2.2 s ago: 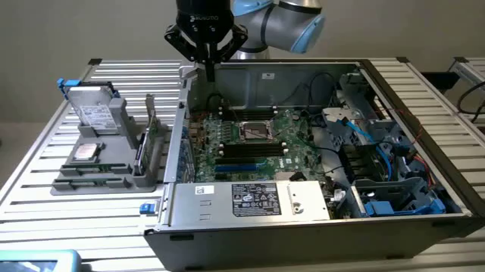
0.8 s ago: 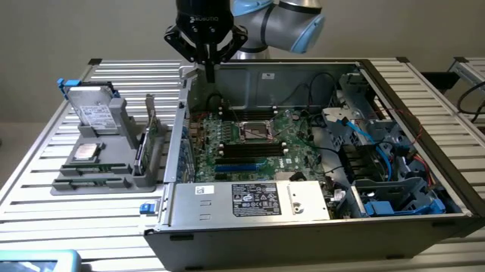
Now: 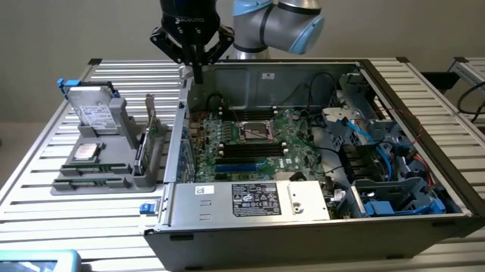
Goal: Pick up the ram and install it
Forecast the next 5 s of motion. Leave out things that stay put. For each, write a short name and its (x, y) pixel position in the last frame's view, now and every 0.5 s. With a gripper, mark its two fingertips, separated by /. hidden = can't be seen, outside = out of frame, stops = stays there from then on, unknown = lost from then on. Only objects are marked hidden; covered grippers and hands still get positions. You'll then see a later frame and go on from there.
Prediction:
gripper: (199, 80)/(199, 80) (186, 81)/(186, 81) (173, 81)/(173, 81) (160, 82)/(160, 82) (148, 82)/(148, 82) (138, 84)/(138, 83) (129, 85)/(128, 85) (120, 87)/(120, 87) (114, 91)/(114, 91) (111, 99)/(111, 99) (109, 107)/(108, 107)

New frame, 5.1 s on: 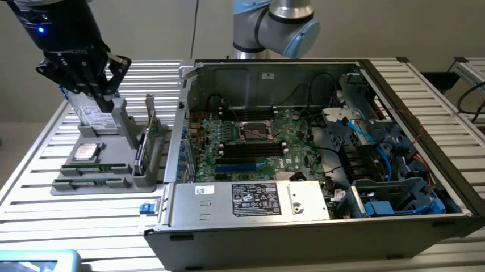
gripper: (108, 109)/(108, 109) (104, 115)/(104, 115) (101, 119)/(101, 119) (97, 123)/(97, 123) (91, 127)/(91, 127) (84, 128)/(84, 128) (79, 129)/(79, 129) stops

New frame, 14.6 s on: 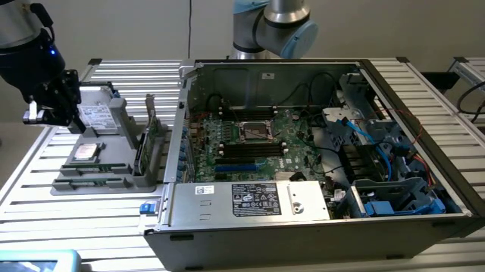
gripper: (79, 131)/(78, 131) (79, 131)/(78, 131) (80, 129)/(77, 134) (82, 128)/(77, 139) (83, 132)/(78, 143) (83, 136)/(78, 148) (85, 140)/(80, 151) (87, 143)/(82, 155) (86, 151)/(81, 162) (88, 154)/(83, 165) (88, 157)/(83, 168)

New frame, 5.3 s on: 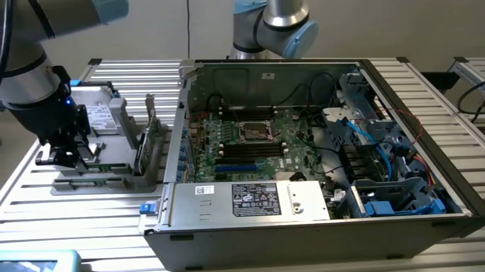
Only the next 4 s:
gripper: (87, 158)/(82, 169) (89, 161)/(84, 172) (90, 163)/(85, 175) (92, 165)/(87, 177) (94, 168)/(89, 179) (95, 170)/(91, 182) (97, 172)/(92, 184) stops

